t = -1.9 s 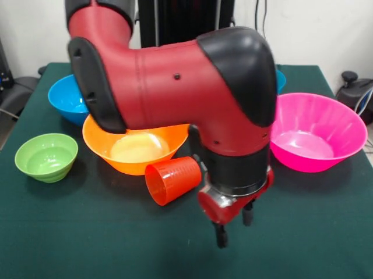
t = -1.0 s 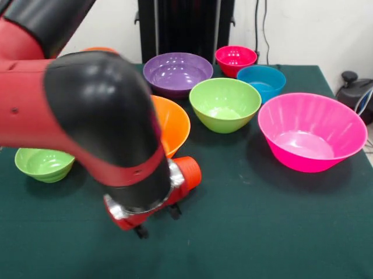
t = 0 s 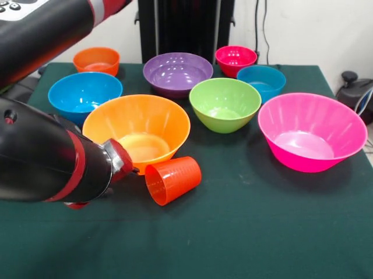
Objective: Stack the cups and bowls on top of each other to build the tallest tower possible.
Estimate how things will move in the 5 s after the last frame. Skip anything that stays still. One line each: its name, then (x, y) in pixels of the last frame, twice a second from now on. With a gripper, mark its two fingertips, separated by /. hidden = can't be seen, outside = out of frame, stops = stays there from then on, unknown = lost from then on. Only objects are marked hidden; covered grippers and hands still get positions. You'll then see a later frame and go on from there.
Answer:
orange plastic cup: (173, 180) (173, 180) (173, 180) (173, 180) (173, 180) (173, 180) (173, 180) (175, 181) (185, 184) (202, 191) (223, 197)
large orange bowl: (136, 134) (136, 134) (136, 134) (136, 134) (136, 133) (138, 130) (145, 120) (149, 116) stops
robot gripper: (110, 192)/(138, 171) (146, 195)/(171, 172) (172, 194)/(194, 166) (152, 199)/(175, 174) (128, 198)/(150, 174) (109, 184)/(131, 162) (111, 166)/(135, 146) (124, 168)/(149, 152) (139, 189)/(164, 170) (156, 191)/(182, 173) (171, 187)/(197, 170)

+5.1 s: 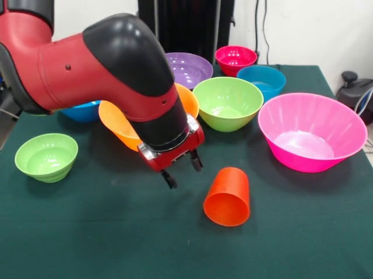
orange plastic cup: (227, 198) (246, 200) (251, 202) (270, 209) (272, 209) (259, 203) (240, 191) (224, 179) (219, 174) stops
robot gripper: (174, 187)/(199, 169) (195, 184)/(219, 166) (233, 185)/(255, 167) (268, 179)/(293, 163) (286, 172)/(310, 157) (293, 173)/(318, 158) (297, 186)/(324, 172) (285, 208)/(316, 195) (245, 223)/(278, 211) (220, 215)/(253, 204) (213, 207)/(245, 195)

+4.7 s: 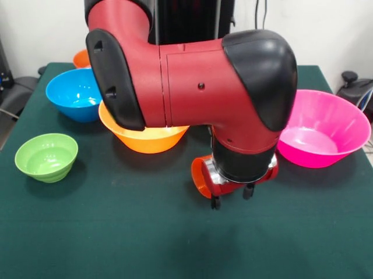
orange plastic cup: (219, 174) (221, 176) (223, 177) (223, 178) (223, 178) (224, 177) (225, 173) (222, 169) (218, 166) stops
robot gripper: (216, 208)/(248, 197) (211, 207)/(243, 193) (206, 206)/(238, 191) (199, 205)/(231, 191) (195, 199)/(226, 186) (188, 194)/(218, 183) (189, 187)/(219, 176) (201, 175)/(230, 162) (219, 160)/(247, 145) (219, 158)/(247, 144) (208, 163)/(235, 149)

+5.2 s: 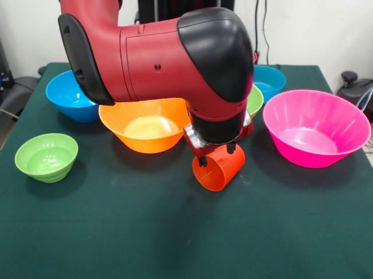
orange plastic cup: (219, 166) (219, 166) (201, 163) (202, 160) (205, 154) (206, 157) (212, 169) (213, 173) (220, 177) (236, 178) (256, 176)
robot gripper: (203, 165)/(231, 152) (201, 169)/(228, 155) (217, 162)/(225, 157) (218, 159)/(226, 154) (220, 152)/(228, 147) (222, 154)/(230, 148) (228, 165)/(237, 159) (229, 169)/(238, 163) (236, 173)/(245, 168) (252, 175)/(261, 169) (272, 169)/(282, 164)

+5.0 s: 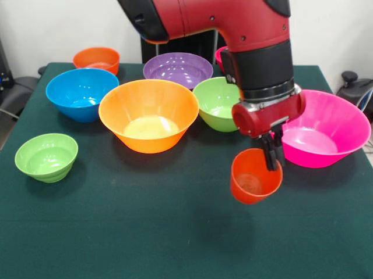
orange plastic cup: (256, 176) (282, 177) (291, 184) (287, 189) (285, 190) (286, 191) (287, 188) (293, 184) (284, 184) (273, 187) (268, 187)
robot gripper: (272, 169)/(282, 164) (298, 166)/(308, 161) (308, 170)/(317, 165) (303, 175)/(312, 170) (301, 176)/(310, 171) (301, 176)/(310, 171) (302, 173)/(311, 169) (307, 169)/(314, 165) (299, 169)/(305, 166) (287, 173)/(293, 169) (282, 173)/(288, 169)

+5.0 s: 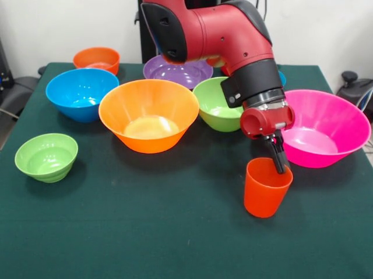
robot gripper: (282, 173)/(288, 169) (282, 172)/(288, 169) (280, 173)/(290, 169) (275, 174)/(292, 167) (277, 171)/(294, 165) (288, 158)/(305, 155) (295, 151)/(315, 148) (290, 157)/(312, 151) (286, 160)/(309, 152) (262, 158)/(291, 146) (232, 159)/(267, 146)

